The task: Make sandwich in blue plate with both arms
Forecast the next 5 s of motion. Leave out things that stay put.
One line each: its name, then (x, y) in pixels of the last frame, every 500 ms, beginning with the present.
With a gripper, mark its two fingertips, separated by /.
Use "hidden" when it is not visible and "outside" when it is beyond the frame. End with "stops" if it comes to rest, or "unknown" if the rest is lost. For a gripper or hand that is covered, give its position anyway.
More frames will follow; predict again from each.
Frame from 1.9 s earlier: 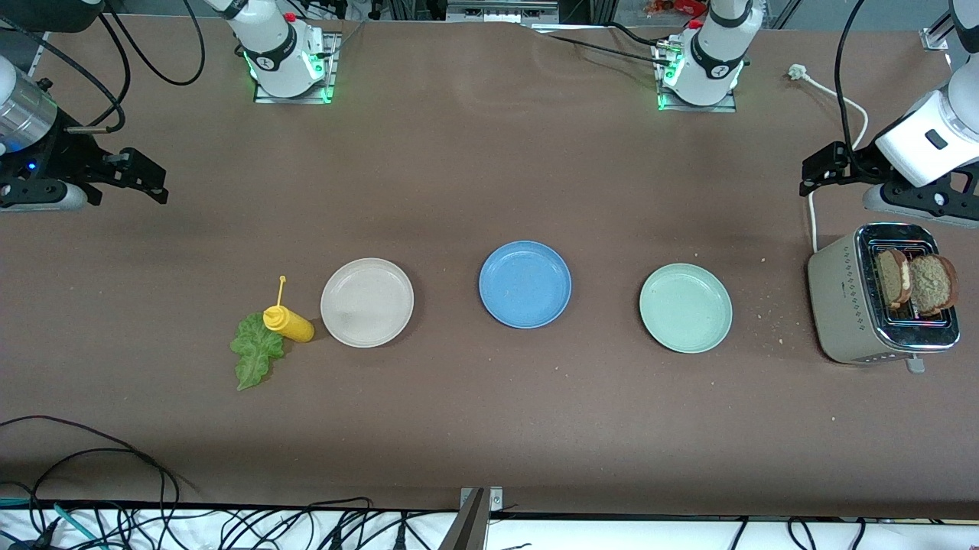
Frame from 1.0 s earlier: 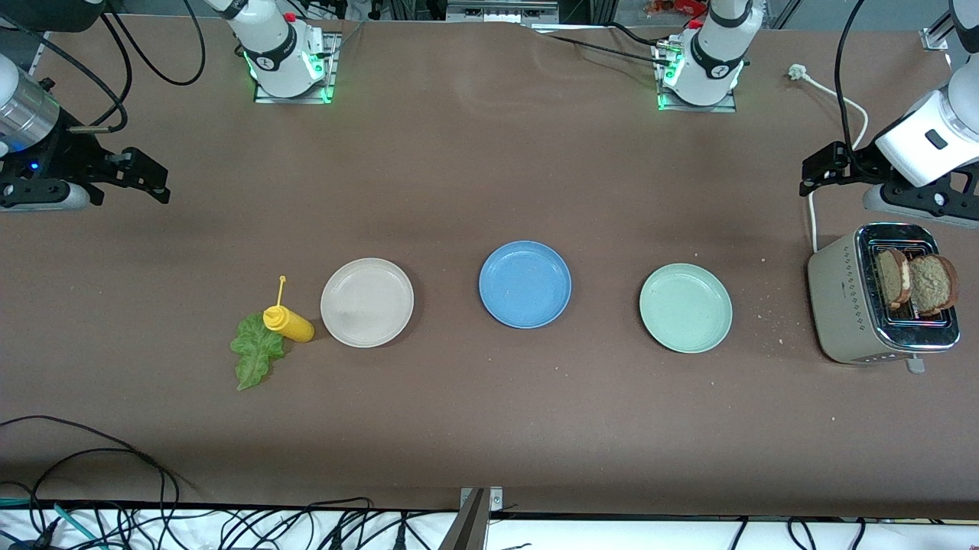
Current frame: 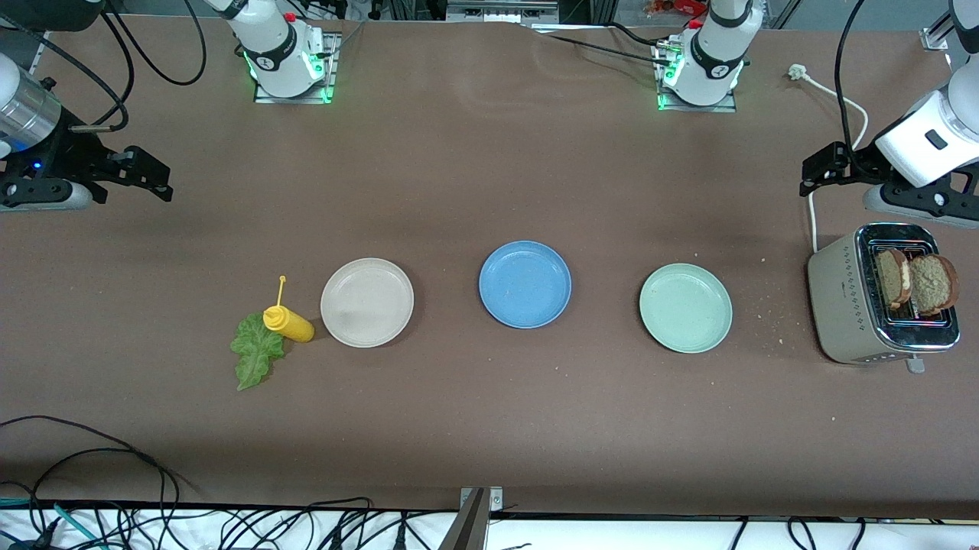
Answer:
brown bread slice: (889, 280) (889, 280) (889, 280) (889, 280) (889, 280) (904, 271) (866, 234) (721, 237) (594, 252) (535, 266) (514, 273)
robot's left gripper: (804, 191)/(864, 203) (845, 224)/(907, 228) (864, 264)/(922, 264) (879, 272)/(933, 273) (885, 273)/(900, 273) (919, 259)/(926, 259) (910, 213)/(915, 214) (754, 206)/(758, 208) (584, 248)/(587, 250) (536, 262)/(538, 263) (527, 267)/(539, 275)
robot's right gripper: (106, 198)/(166, 196) (105, 196)/(165, 195) (110, 196)/(169, 194) (111, 196)/(170, 193) (110, 196)/(170, 193) (107, 196)/(166, 195) (98, 197)/(156, 198) (94, 194)/(152, 195) (98, 191)/(157, 191) (132, 205)/(189, 203) (152, 230)/(206, 226)

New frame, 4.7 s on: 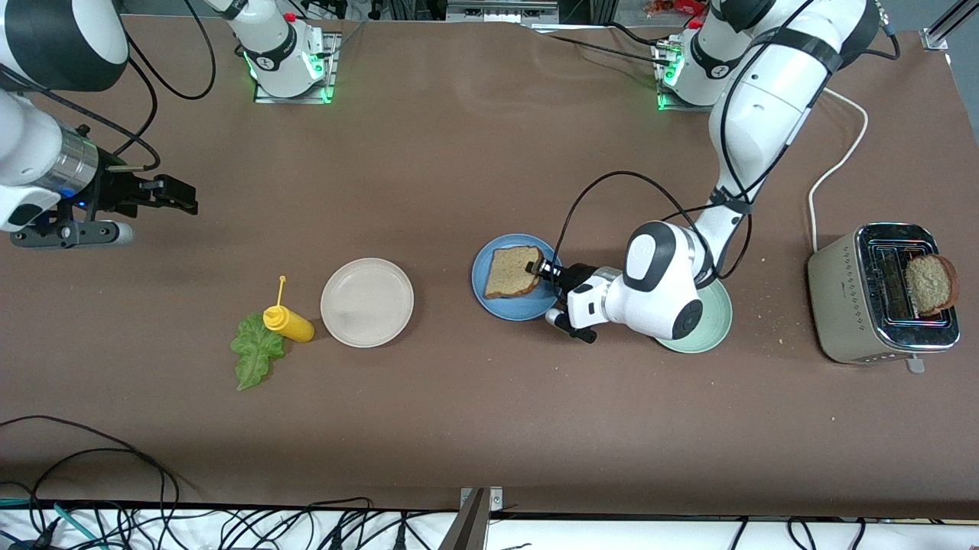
green lettuce leaf: (257, 350) (257, 350) (257, 350) (257, 350) (257, 350) (256, 349) (254, 348) (233, 332) (201, 281) (266, 267) (352, 270)
robot's left gripper: (528, 266)/(531, 268) (531, 270)/(549, 284) (562, 273)/(592, 297) (579, 269)/(618, 287) (646, 248)/(696, 268) (727, 228)/(791, 243) (744, 228)/(811, 242) (744, 227)/(810, 240) (745, 227)/(812, 240) (756, 223)/(820, 234) (765, 200)/(826, 206)
robot's right gripper: (137, 212)/(192, 209) (166, 250)/(219, 246) (179, 296)/(228, 292) (187, 316)/(231, 313) (211, 339)/(252, 335) (229, 346)/(259, 343) (244, 347)/(248, 346) (226, 332)/(228, 332) (193, 279)/(195, 279) (254, 250)/(256, 249) (353, 276)/(355, 276)

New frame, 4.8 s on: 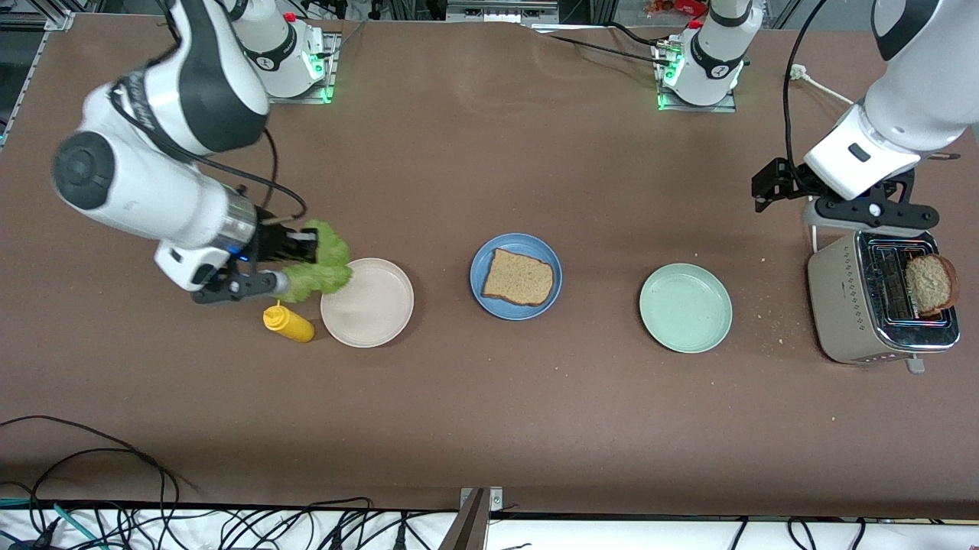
green lettuce leaf: (314, 263) (402, 279) (491, 294) (510, 294) (519, 292) stops
robot's right gripper: (306, 258)/(309, 258) (406, 286)/(409, 286) (494, 293)/(496, 294) (530, 300)/(532, 301) (523, 293)/(525, 293) (516, 287)/(518, 288) (498, 285)/(517, 290) (487, 268)/(525, 277) (460, 263)/(501, 269) (382, 268)/(427, 267) (293, 272)/(336, 256)

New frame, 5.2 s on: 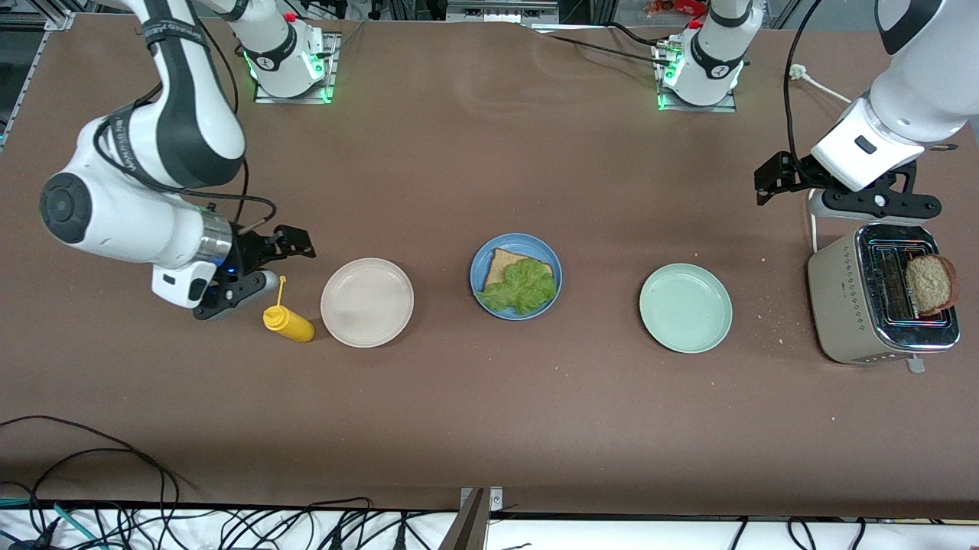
yellow mustard bottle: (288, 322) (288, 322) (288, 322) (288, 322) (288, 322) (288, 322) (288, 322) (288, 322) (287, 328) (285, 339) (278, 343)
robot's right gripper: (270, 275)/(311, 254) (221, 282)/(254, 251) (198, 286)/(219, 246) (218, 295)/(229, 256) (249, 305)/(256, 266) (255, 322)/(262, 281) (266, 335)/(273, 294) (283, 352)/(291, 311) (293, 350)/(299, 323) (298, 346)/(300, 338) (275, 347)/(277, 341)

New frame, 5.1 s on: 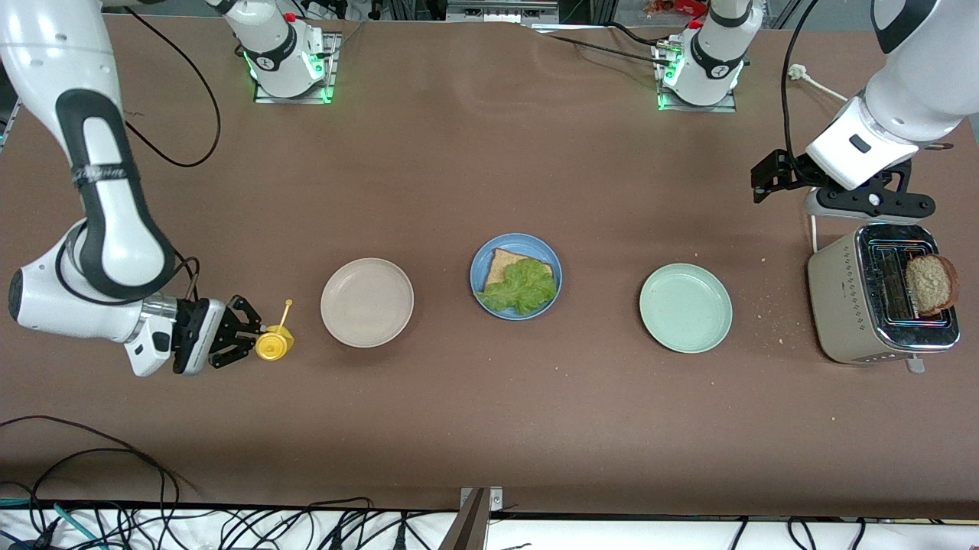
yellow mustard bottle: (274, 342) (349, 314) (412, 276) (443, 246) (455, 249) (450, 257) (412, 274) (349, 287) (284, 293) (267, 299) (281, 304)
robot's left gripper: (758, 197)/(818, 204) (758, 195)/(818, 202) (757, 195)/(818, 201) (758, 195)/(818, 201) (760, 195)/(820, 201) (763, 196)/(823, 202) (790, 214)/(847, 215) (868, 243)/(919, 240) (897, 278)/(941, 280) (920, 271)/(966, 271) (918, 270)/(960, 272)
robot's right gripper: (272, 342)/(274, 337) (333, 309)/(336, 303) (383, 266)/(387, 261) (421, 237)/(424, 233) (432, 244)/(433, 240) (430, 250)/(433, 246) (411, 263)/(415, 258) (335, 281)/(338, 275) (271, 298)/(272, 291) (267, 307)/(267, 302) (292, 312)/(292, 306)

